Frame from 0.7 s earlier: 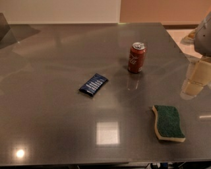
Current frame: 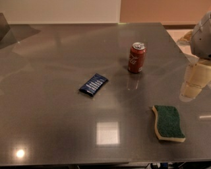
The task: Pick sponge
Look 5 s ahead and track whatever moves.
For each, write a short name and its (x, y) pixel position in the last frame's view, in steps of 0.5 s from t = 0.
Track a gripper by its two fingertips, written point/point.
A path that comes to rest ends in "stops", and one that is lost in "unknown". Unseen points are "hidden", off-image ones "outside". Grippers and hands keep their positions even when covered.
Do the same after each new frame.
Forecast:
green and yellow sponge: (168, 123) (168, 123) (168, 123) (168, 123) (168, 123) (168, 123) (168, 124) (168, 122) (165, 112) (161, 100) (155, 88)
robot gripper: (177, 43)/(185, 101) (162, 56)/(185, 111) (154, 68)/(189, 120) (147, 80)/(195, 127) (145, 90)/(198, 135) (145, 101)/(196, 140) (149, 110)/(187, 137) (154, 113)/(180, 132) (154, 102)/(176, 121) (151, 89)/(172, 109) (145, 78)/(165, 97)

